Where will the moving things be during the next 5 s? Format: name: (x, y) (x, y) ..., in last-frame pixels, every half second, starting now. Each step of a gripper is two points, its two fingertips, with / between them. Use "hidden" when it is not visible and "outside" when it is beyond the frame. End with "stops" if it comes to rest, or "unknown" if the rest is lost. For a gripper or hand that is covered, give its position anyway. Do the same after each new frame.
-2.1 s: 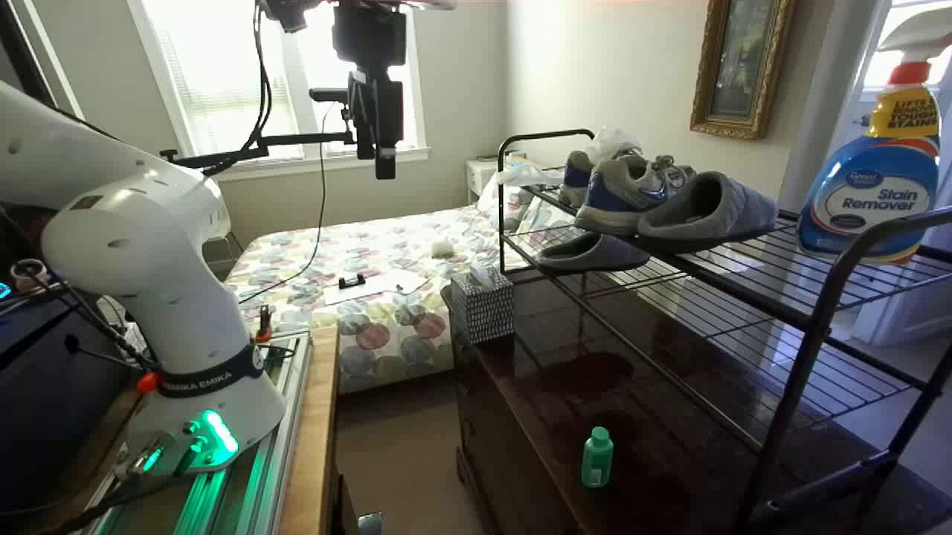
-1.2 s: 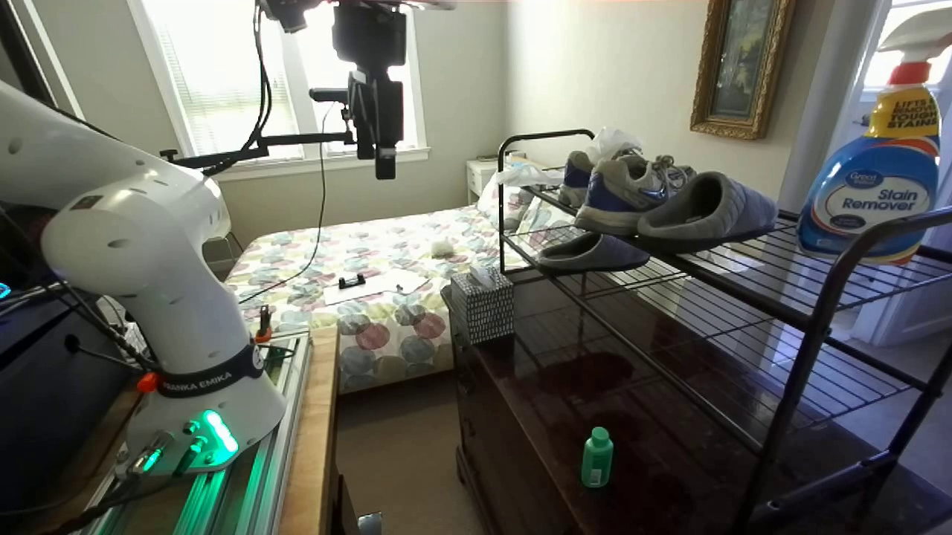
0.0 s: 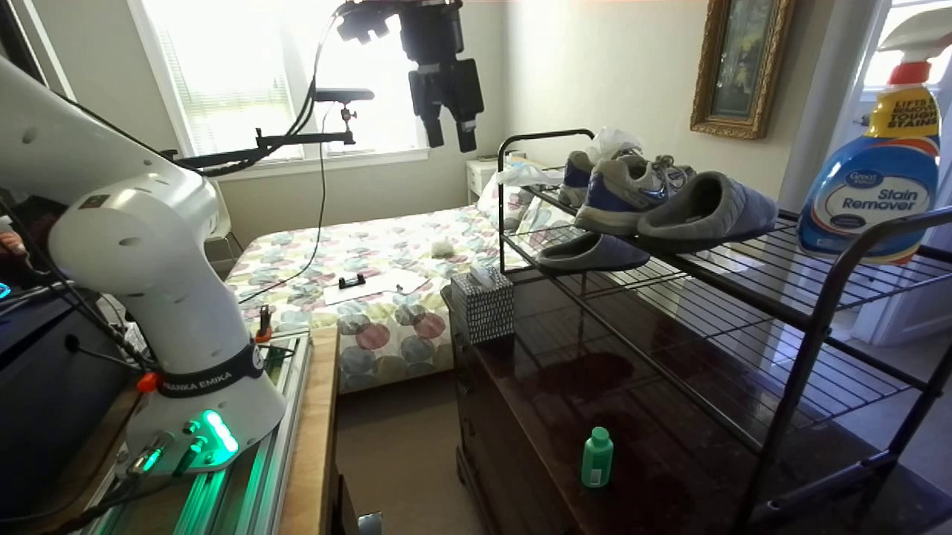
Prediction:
gripper: (469, 150)/(440, 147) (514, 135)/(480, 135) (538, 137)/(502, 137) (538, 135)/(502, 135) (502, 148)/(467, 147) (487, 170)/(452, 170) (519, 166)/(484, 170) (531, 166)/(496, 170) (555, 156)/(523, 162) (593, 149)/(560, 158) (622, 130)/(588, 144)

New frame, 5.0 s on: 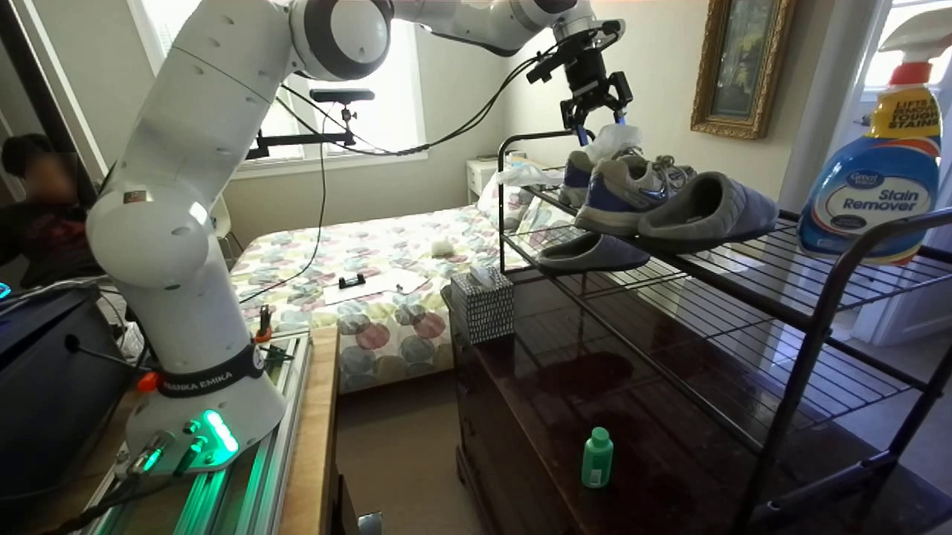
gripper: (622, 130)/(588, 144) (624, 119)/(589, 137) (628, 120)/(594, 140) (615, 124)/(581, 143) (604, 124)/(572, 142) (591, 128)/(561, 147) (579, 128)/(547, 147) (579, 129)/(547, 147) (583, 138)/(551, 152) (579, 154)/(547, 163) (580, 151)/(549, 162)

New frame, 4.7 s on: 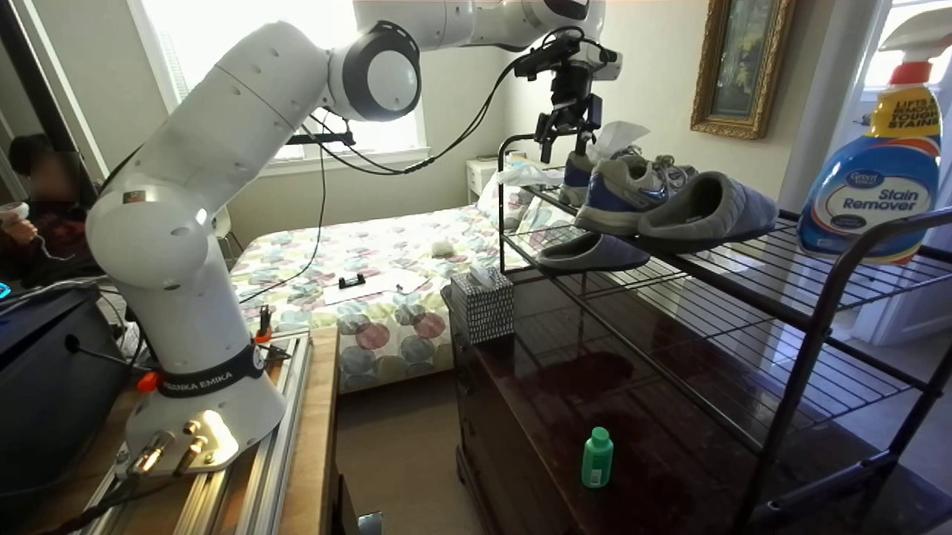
grey and blue sneaker stuffed with tissue: (613, 180) (613, 180) (613, 180) (611, 180) (612, 179) (613, 170) (612, 144) (608, 125) (603, 105) (595, 81) (569, 67)
gripper: (579, 154)/(547, 163) (585, 148)/(553, 164) (588, 159)/(557, 174) (581, 162)/(554, 173) (582, 166)/(565, 171) (577, 162)/(567, 164) (576, 120)/(565, 124) (562, 85)/(550, 89) (559, 86)/(548, 90) (541, 53)/(529, 59) (513, 33)/(502, 37)

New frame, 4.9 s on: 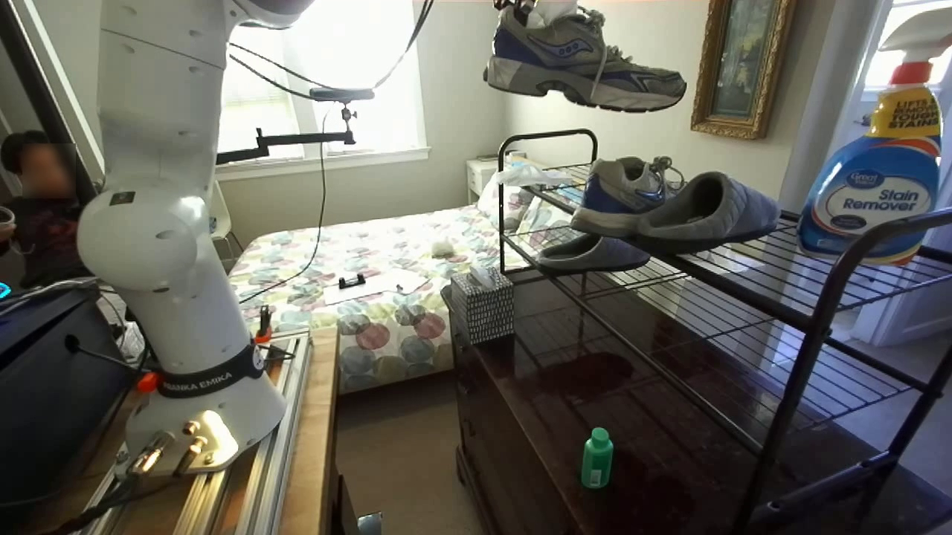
grey and blue sneaker stuffed with tissue: (574, 65) (535, 77) (513, 72) (495, 97) (444, 126) (396, 155) (394, 187) (399, 208) (409, 219) (436, 240) (463, 260)
gripper: (517, 31)/(507, 36) (483, 35)/(471, 40) (453, 25)/(442, 32) (443, 51)/(432, 56) (394, 71)/(382, 74) (359, 102)/(347, 100) (356, 138)/(345, 133) (368, 164)/(357, 159) (377, 171)/(366, 166) (419, 200)/(406, 196) (437, 225)/(424, 221)

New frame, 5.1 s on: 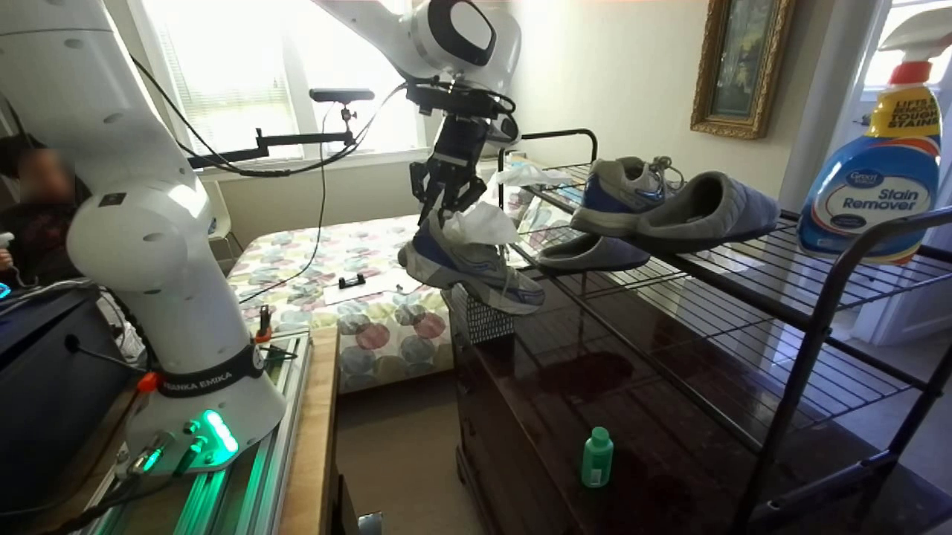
grey and blue sneaker stuffed with tissue: (469, 266) (484, 277) (504, 281) (506, 279) (517, 285) (539, 291) (560, 280) (561, 275) (565, 271) (577, 273) (589, 279)
gripper: (437, 232)/(425, 228) (445, 247)/(435, 244) (458, 249)/(450, 246) (460, 249)/(451, 246) (470, 257)/(462, 254) (486, 270)/(478, 268) (500, 266)/(492, 267) (504, 264)/(495, 265) (509, 264)/(500, 267) (524, 267)/(515, 271) (531, 275)/(521, 278)

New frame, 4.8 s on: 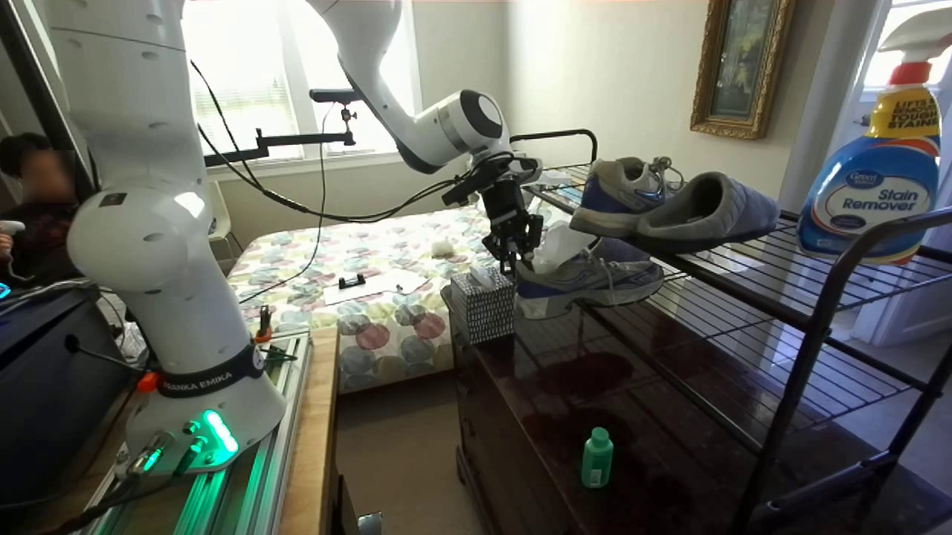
grey and blue sneaker stuffed with tissue: (585, 279) (594, 278) (612, 271) (621, 269) (621, 273) stops
gripper: (530, 274)/(521, 277) (538, 274)/(528, 278) (559, 267)/(550, 270) (568, 265)/(558, 269) (569, 269)/(559, 272) (572, 267)/(556, 273) (575, 258)/(543, 270) (573, 243)/(541, 257) (569, 232)/(538, 246) (536, 243)/(506, 243) (528, 247)/(497, 244)

